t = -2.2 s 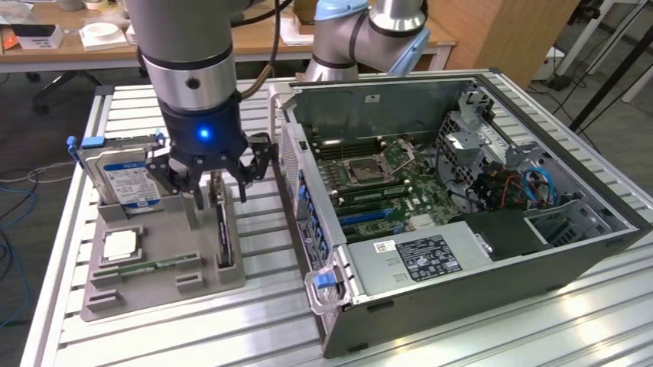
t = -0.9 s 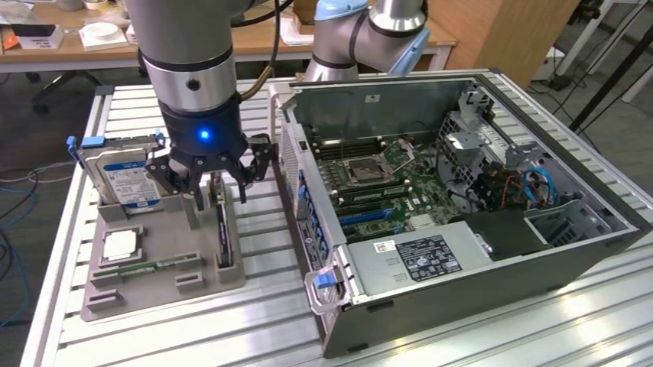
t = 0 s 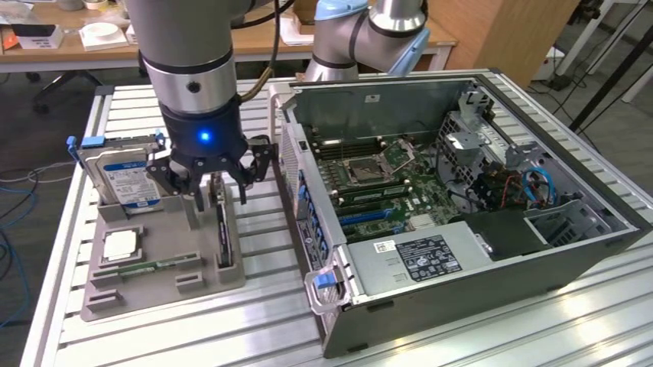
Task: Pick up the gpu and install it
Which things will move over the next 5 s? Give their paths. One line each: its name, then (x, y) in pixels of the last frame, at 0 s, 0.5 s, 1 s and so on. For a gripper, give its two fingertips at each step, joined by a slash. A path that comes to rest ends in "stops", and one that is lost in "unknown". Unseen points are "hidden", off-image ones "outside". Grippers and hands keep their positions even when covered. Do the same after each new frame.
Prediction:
gripper: (241, 201)/(203, 207) (241, 206)/(204, 212) (241, 210)/(204, 217) (241, 212)/(204, 219) (240, 213)/(204, 220) (240, 217)/(205, 223) (241, 220)/(206, 226) (240, 220)/(206, 226) (236, 221)/(211, 226) stops

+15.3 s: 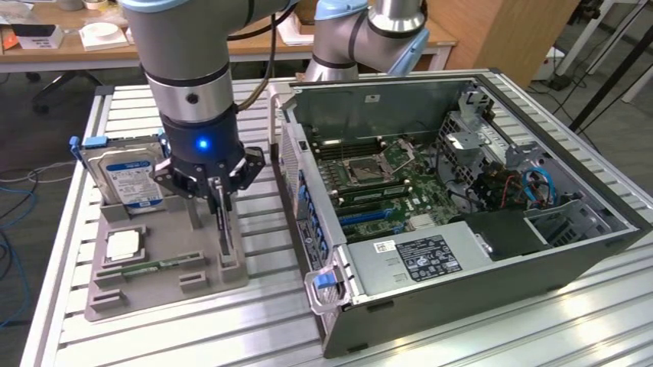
graphics card: (220, 211) (219, 208) (219, 205) (219, 202) (218, 198) (218, 195) (217, 193) (217, 190) (216, 187) (216, 183) (215, 180)
gripper: (227, 208)/(215, 211) (226, 205)/(214, 208) (226, 203)/(214, 205) (225, 200)/(213, 202) (225, 196)/(212, 198) (225, 193)/(212, 196) (224, 191)/(211, 193) (224, 189)/(211, 191) (223, 186)/(210, 188) (223, 182)/(210, 184) (222, 178)/(209, 180)

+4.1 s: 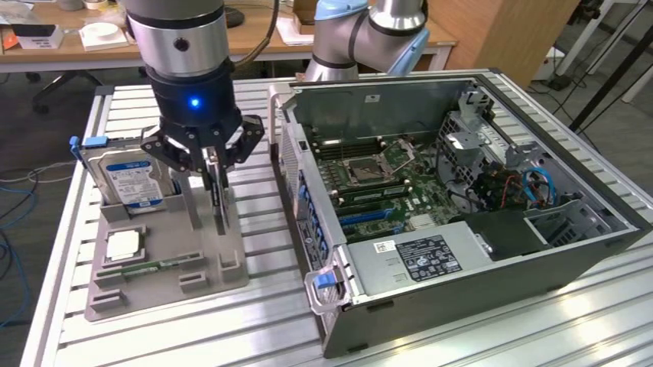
graphics card: (216, 187) (215, 183) (215, 179) (214, 175) (213, 170) (213, 166) (212, 162) (212, 158) (211, 152) (210, 146) (209, 140)
gripper: (223, 185)/(210, 187) (223, 181)/(209, 183) (222, 177)/(209, 179) (221, 173)/(208, 175) (221, 169)/(207, 171) (220, 165)/(206, 166) (219, 160)/(205, 162) (218, 156)/(204, 158) (218, 152)/(203, 153) (217, 146)/(202, 148) (216, 140)/(201, 142)

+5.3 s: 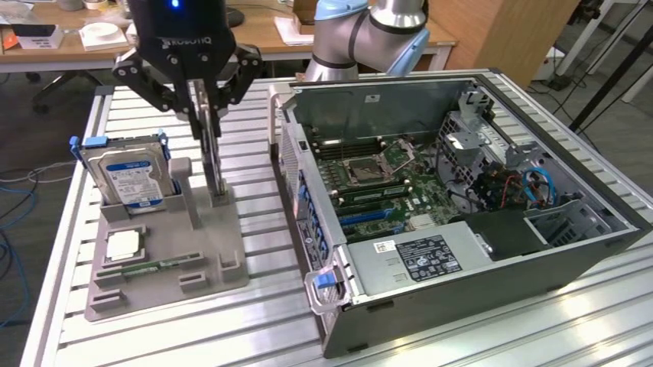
graphics card: (208, 137) (207, 130) (206, 127) (206, 126) (206, 126) (210, 126) (216, 125) (223, 123) (232, 123) (241, 122) (251, 120)
gripper: (215, 136)/(200, 137) (214, 129)/(199, 131) (214, 125)/(198, 127) (214, 125)/(198, 127) (214, 125)/(198, 127) (217, 125)/(201, 126) (224, 124)/(208, 126) (231, 123)/(216, 125) (239, 123)/(224, 124) (247, 122)/(232, 124) (255, 121)/(241, 123)

